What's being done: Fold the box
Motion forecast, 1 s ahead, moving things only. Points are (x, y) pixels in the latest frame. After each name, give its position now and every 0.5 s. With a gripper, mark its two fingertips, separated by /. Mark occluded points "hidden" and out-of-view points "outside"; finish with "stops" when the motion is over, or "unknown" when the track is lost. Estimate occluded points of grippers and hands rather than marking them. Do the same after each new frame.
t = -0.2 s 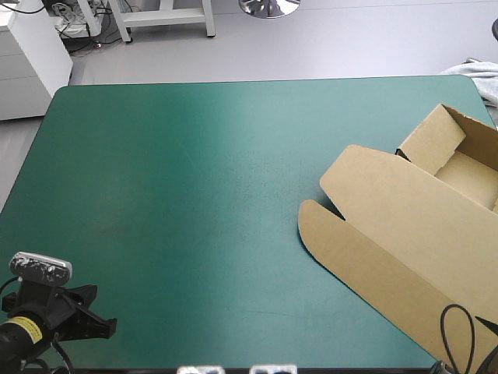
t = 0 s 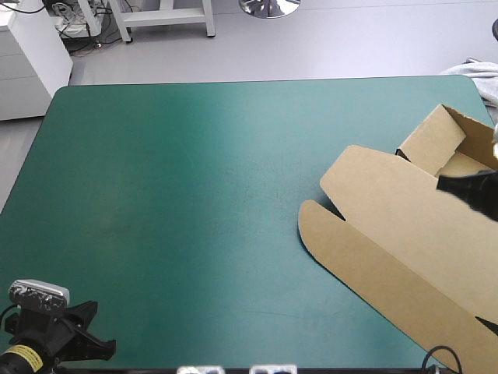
right gripper: (438, 183)/(482, 173) (402, 317)/(427, 284) (388, 354)/(413, 319)

